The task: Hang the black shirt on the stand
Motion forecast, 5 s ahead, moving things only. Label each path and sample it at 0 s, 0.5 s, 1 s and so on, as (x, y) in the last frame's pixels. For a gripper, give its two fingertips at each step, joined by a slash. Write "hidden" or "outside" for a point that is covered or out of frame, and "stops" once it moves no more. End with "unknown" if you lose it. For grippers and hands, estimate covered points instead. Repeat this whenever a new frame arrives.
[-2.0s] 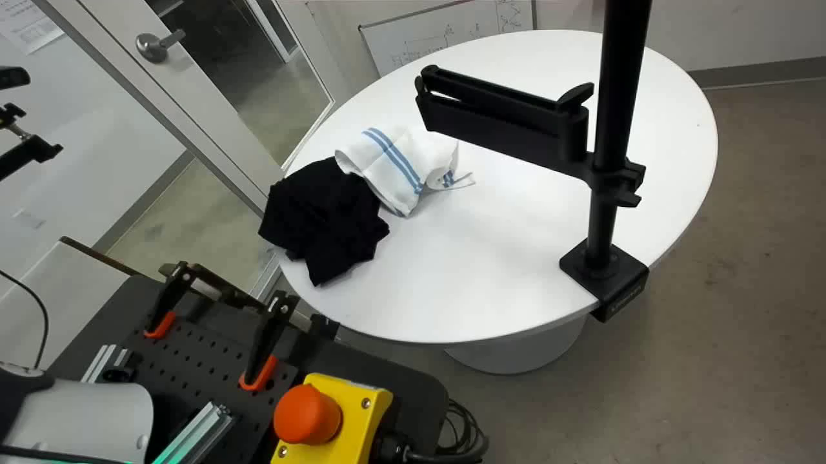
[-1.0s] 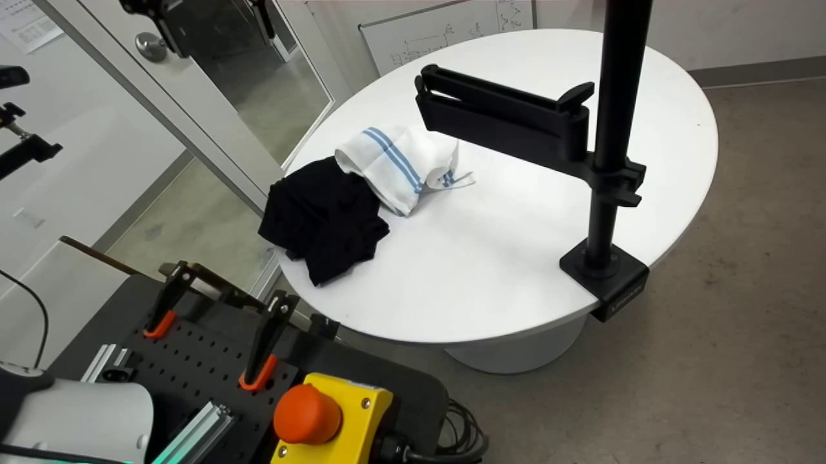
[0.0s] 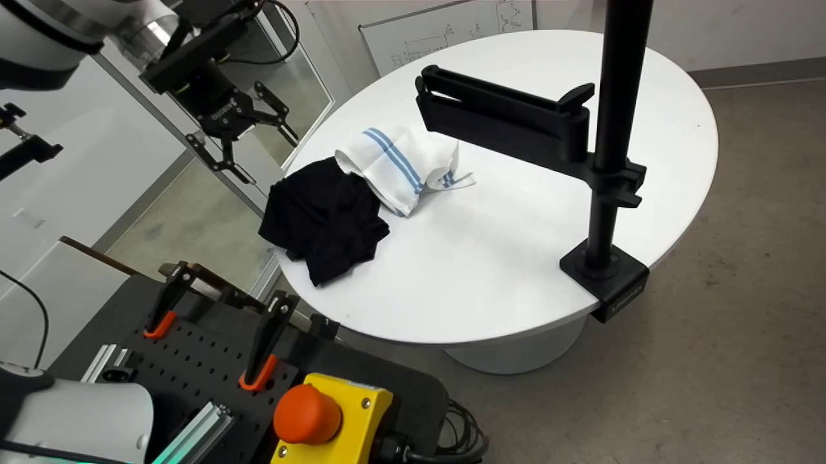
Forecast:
black shirt: (324, 219) (324, 219) (324, 219) (324, 219) (326, 218) (325, 213) (318, 199) (291, 168) (254, 133) (230, 109) (258, 102)
gripper: (296, 146)/(257, 181) (289, 160)/(255, 196) (292, 167)/(260, 200) (300, 174)/(277, 198) (301, 180)/(296, 185) (303, 174)/(300, 178) (294, 145)/(290, 149) (255, 107)/(250, 112) (202, 53)/(196, 58) outside/(156, 1) outside

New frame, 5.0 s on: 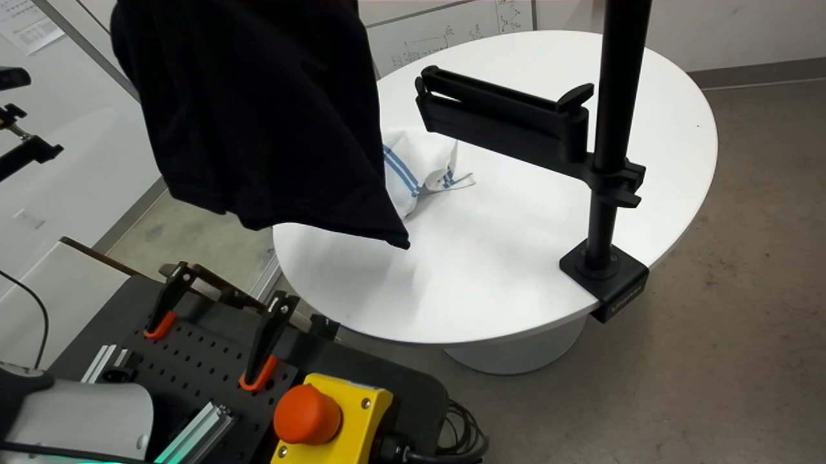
black shirt: (258, 102) (303, 103) (353, 105) (407, 103) (457, 102) (474, 110) (483, 117) stops
gripper: outside outside outside outside outside outside outside outside (524, 5)/(514, 9) (543, 4)/(504, 17) outside

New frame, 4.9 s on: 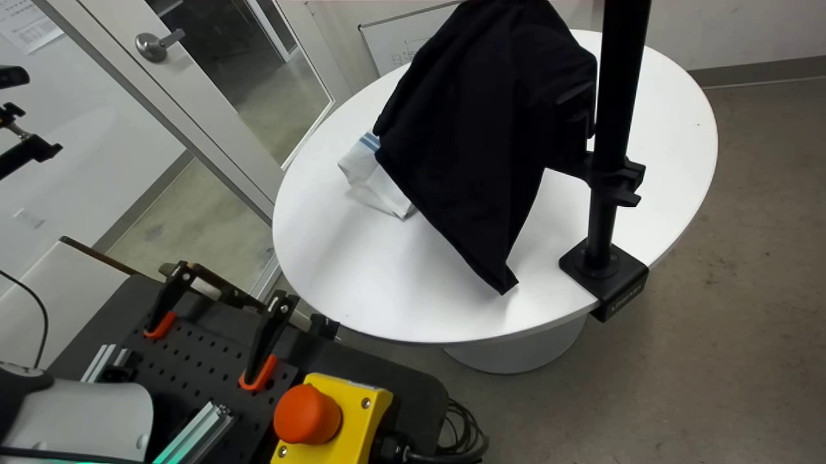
black shirt: (483, 124) (483, 124) (483, 124) (483, 124) (483, 124) (483, 124) (483, 127) (483, 134) stops
gripper: outside outside outside outside outside (506, 1)/(505, 1) outside (504, 52)/(503, 53) (501, 85)/(500, 85) (503, 80)/(502, 81) (500, 20)/(500, 21)

